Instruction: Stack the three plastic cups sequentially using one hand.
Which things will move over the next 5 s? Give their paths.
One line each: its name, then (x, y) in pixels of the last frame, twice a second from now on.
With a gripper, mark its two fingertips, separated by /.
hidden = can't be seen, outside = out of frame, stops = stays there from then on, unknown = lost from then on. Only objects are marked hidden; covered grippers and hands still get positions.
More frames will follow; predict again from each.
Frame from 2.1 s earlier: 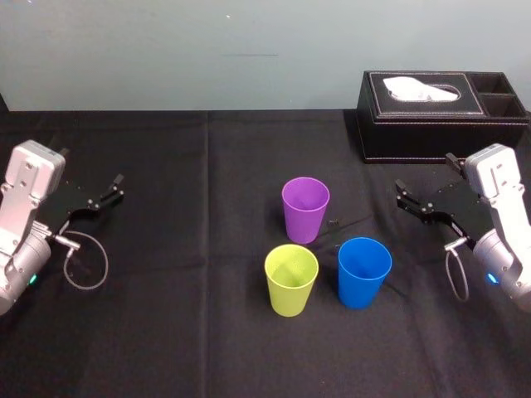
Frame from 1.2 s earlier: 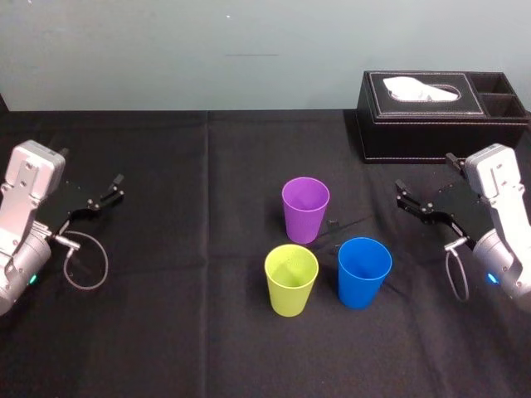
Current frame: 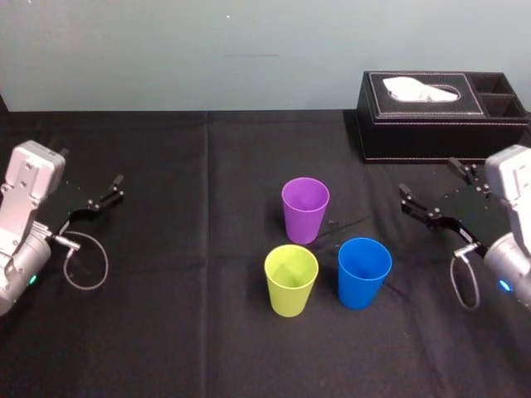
robot's right gripper: (403, 186)/(449, 164) (413, 213)/(456, 188) (409, 254)/(445, 220) (396, 289)/(427, 251) (379, 302)/(408, 264) (365, 299)/(393, 260) (349, 294)/(377, 255) (340, 285)/(368, 248) (343, 281)/(366, 251) stops

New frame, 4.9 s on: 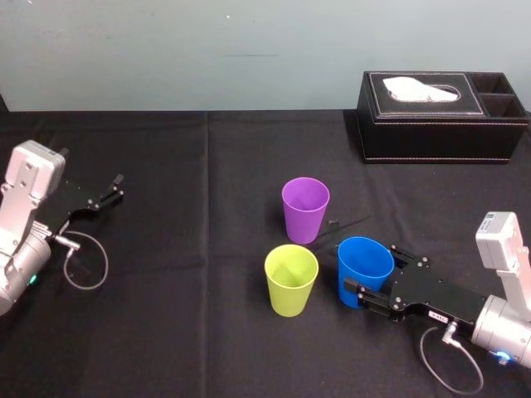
blue plastic cup: (363, 271) (368, 251) (373, 211) (358, 172) (334, 160) (317, 160) (311, 169) (309, 175) (309, 178) (309, 182) (305, 203)
robot's right gripper: (345, 279)/(365, 252) (349, 259)/(370, 231) (352, 219)/(376, 192) (337, 180)/(361, 152) (313, 162)/(337, 136) (297, 167)/(321, 141) (292, 177)/(314, 152) (292, 182)/(314, 157) (292, 185)/(313, 162) (290, 188)/(316, 159) (289, 190)/(318, 157)

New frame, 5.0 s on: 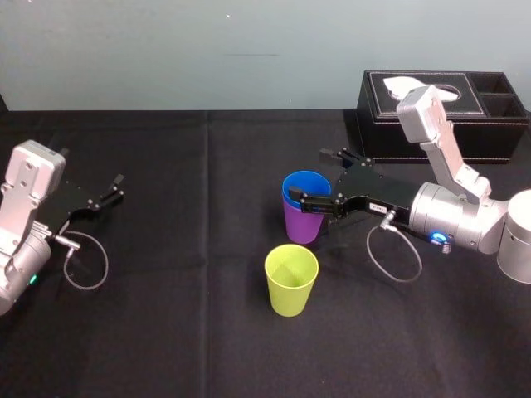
robot's right gripper: (289, 190)/(318, 157) (295, 190)/(324, 156) (324, 215)/(351, 175) (330, 268)/(354, 223) (324, 298)/(346, 253) (308, 306)/(329, 260) (293, 307)/(313, 262) (283, 301)/(303, 257) (279, 298)/(298, 254) (281, 292)/(296, 259) (281, 291)/(296, 259)

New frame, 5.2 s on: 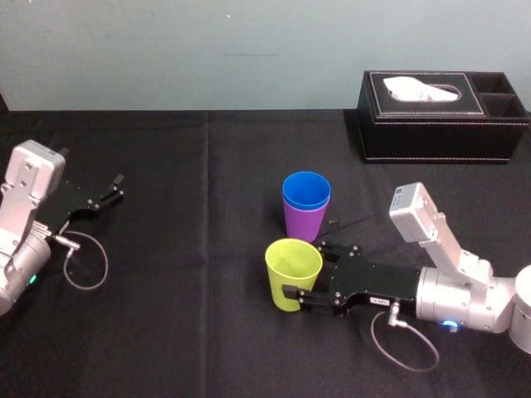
lime green plastic cup: (292, 274) (313, 227) (317, 196) (320, 164) (314, 160) (309, 164) (308, 169) (307, 179) (306, 197) stops
robot's right gripper: (282, 288)/(297, 256) (301, 240)/(320, 208) (315, 181)/(338, 152) (309, 169)/(332, 142) (300, 169)/(322, 143) (296, 173)/(318, 148) (295, 179)/(316, 155) (294, 181)/(318, 153) (292, 183)/(322, 150) (294, 182)/(324, 148) (335, 170)/(369, 137)

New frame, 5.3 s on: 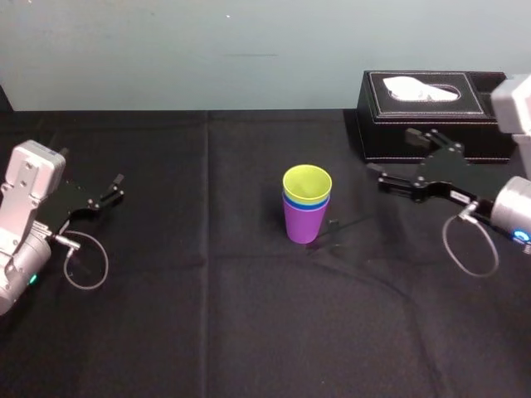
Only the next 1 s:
robot's right gripper: (371, 167)/(408, 137) (405, 185)/(444, 159) (406, 189)/(446, 162)

